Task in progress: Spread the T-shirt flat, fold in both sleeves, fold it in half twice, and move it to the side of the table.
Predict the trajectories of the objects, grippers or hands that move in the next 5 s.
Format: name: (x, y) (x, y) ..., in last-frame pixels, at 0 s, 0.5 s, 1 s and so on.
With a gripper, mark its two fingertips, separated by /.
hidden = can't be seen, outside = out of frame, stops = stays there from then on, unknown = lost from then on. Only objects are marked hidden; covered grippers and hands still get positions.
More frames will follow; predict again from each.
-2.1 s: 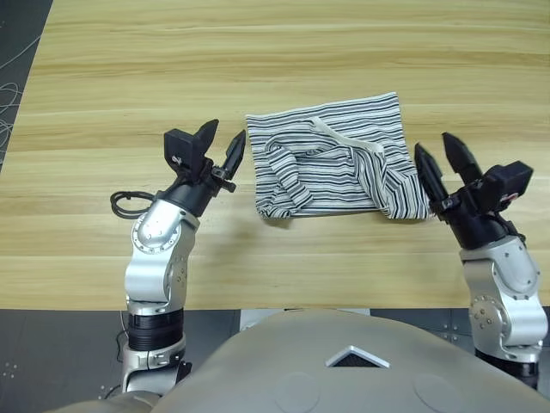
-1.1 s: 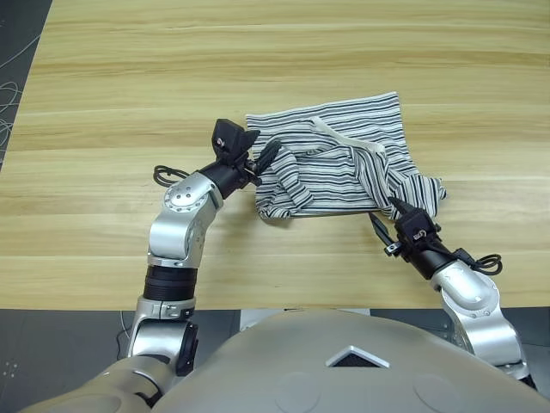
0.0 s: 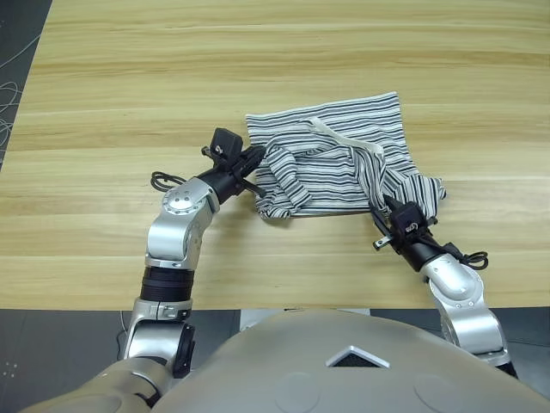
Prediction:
black and white striped T-shirt: (336, 160) (336, 160) (336, 160) (336, 160) (336, 160) (337, 145) (337, 158) (337, 182) (338, 196) (341, 195) (350, 187)
left gripper: (261, 146)/(266, 149) (264, 139)/(272, 144) (261, 144)/(271, 150) (267, 145)/(280, 150) (272, 148)/(276, 151) (241, 89)/(244, 92) (287, 177)/(289, 182) (269, 244)/(268, 253) (258, 278)/(256, 295) (259, 265)/(255, 292) (265, 261)/(261, 287)
right gripper: (370, 203)/(383, 195) (380, 198)/(385, 196) (378, 199)/(382, 197) (378, 200)/(382, 198) (378, 200)/(382, 198) (435, 129)/(439, 125) (399, 212)/(402, 207) (405, 258)/(404, 250) (415, 255)/(413, 241) (415, 187)/(421, 166) (366, 147)/(375, 131)

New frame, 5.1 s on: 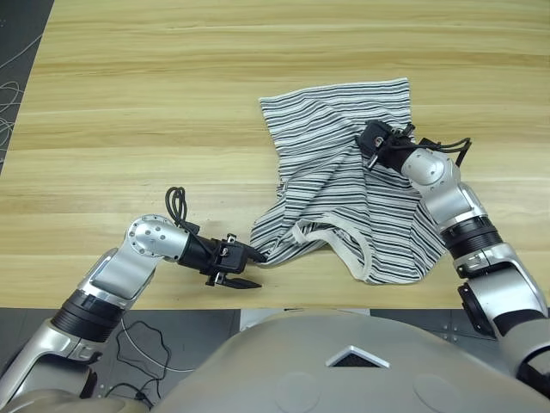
black and white striped T-shirt: (352, 185) (348, 184) (347, 183) (347, 183) (347, 183) (349, 185) (351, 192) (350, 196) stops
left gripper: (266, 260)/(262, 286) (270, 247)/(267, 274) (283, 187)/(284, 219) (280, 154)/(287, 178) (278, 142)/(287, 164) (279, 124)/(292, 143) (289, 122)/(302, 141) (288, 120)/(301, 140) (280, 90)/(294, 110) (271, 105)/(284, 125) (265, 163)/(272, 182)
right gripper: (356, 139)/(365, 124) (334, 157)/(342, 139) (334, 150)/(346, 134) (299, 187)/(307, 168) (290, 217)/(296, 200) (304, 249)/(305, 231) (314, 292)/(311, 274) (313, 294)/(311, 275) (314, 270)/(313, 250) (316, 267)/(316, 247) (313, 278)/(314, 260)

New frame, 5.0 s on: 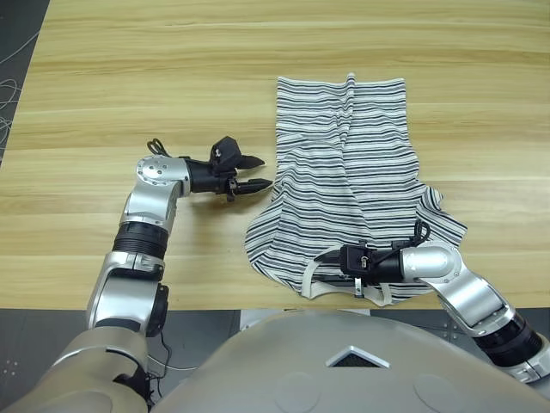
black and white striped T-shirt: (350, 196) (350, 196) (348, 194) (341, 186) (337, 182) (343, 178) (348, 175) stops
left gripper: (265, 163)/(272, 182) (272, 178)/(278, 198) (271, 173)/(277, 194) (249, 147)/(253, 167) (236, 160)/(240, 181) (252, 201)/(252, 222) (265, 232)/(261, 254) (265, 227)/(261, 248) (265, 221)/(261, 243) (272, 222)/(269, 244) (281, 225)/(278, 248)
right gripper: (313, 278)/(314, 260) (313, 278)/(314, 260) (312, 273)/(313, 255) (310, 255)/(311, 236) (315, 249)/(316, 230) (341, 241)/(343, 222) (362, 235)/(363, 216) (356, 238)/(357, 219) (350, 242)/(351, 223) stops

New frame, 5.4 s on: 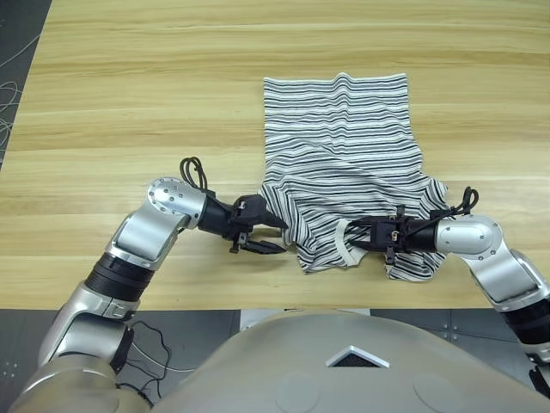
black and white striped T-shirt: (348, 175) (349, 174) (349, 173) (348, 173) (347, 174) (343, 179) (339, 185) stops
left gripper: (288, 227)/(286, 250) (300, 230)/(297, 254) (302, 215)/(300, 238) (291, 219)/(290, 227) (281, 221)/(280, 226) (263, 235)/(262, 240) (246, 248)/(244, 253) (241, 238)/(232, 263) (249, 176)/(248, 208) (263, 164)/(271, 197) (268, 179)/(275, 209)

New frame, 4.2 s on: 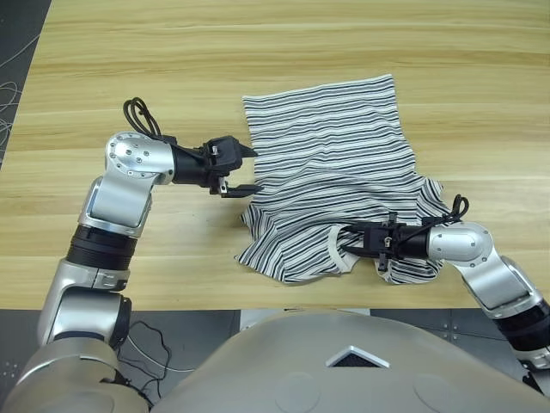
black and white striped T-shirt: (338, 187) (338, 187) (338, 187) (329, 176) (325, 177) (321, 177) (321, 178) (316, 182) stops
left gripper: (259, 155)/(264, 188) (266, 169)/(275, 203) (269, 186)/(275, 213) (247, 149)/(253, 174) (255, 138)/(262, 163) (260, 129)/(268, 153) (268, 214)/(268, 236) (255, 239)/(251, 262) (243, 236)/(235, 259) (248, 247)/(239, 270) (213, 194)/(221, 204)
right gripper: (340, 248)/(342, 228) (339, 245)/(341, 226) (339, 244)/(341, 225) (339, 244)/(341, 225) (341, 214)/(346, 194) (351, 198)/(358, 177) (369, 244)/(372, 227) (371, 257)/(372, 240) (368, 256)/(370, 240) (366, 281)/(365, 264) (404, 197)/(413, 186)

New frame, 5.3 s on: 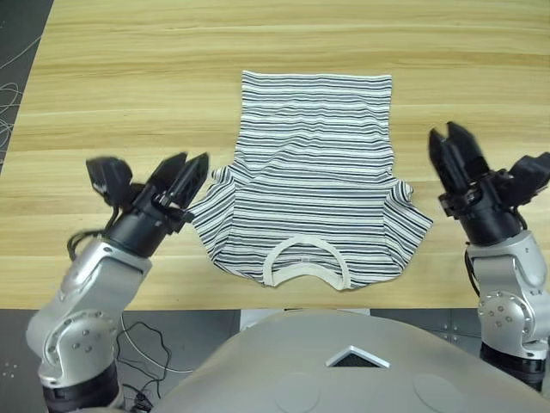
black and white striped T-shirt: (313, 184) (313, 184) (313, 184) (313, 184) (312, 184) (297, 182) stops
left gripper: (186, 152)/(207, 153) (187, 212)/(191, 216) (198, 204)/(201, 209) (206, 201)/(208, 206) (200, 202)/(203, 206) (185, 182)/(187, 185) (202, 192)/(205, 195) (219, 203)/(223, 206) (231, 209)/(243, 214) (233, 202)/(256, 210) (211, 157)/(236, 158)
right gripper: (432, 129)/(449, 122) (495, 53)/(515, 54) (498, 39)/(519, 41) (493, 39)/(514, 40) (491, 40)/(513, 41) (490, 42)/(510, 44) (485, 45)/(506, 46) (480, 47)/(501, 48) (460, 73)/(481, 73) (434, 127)/(451, 126) (419, 239)/(421, 234)

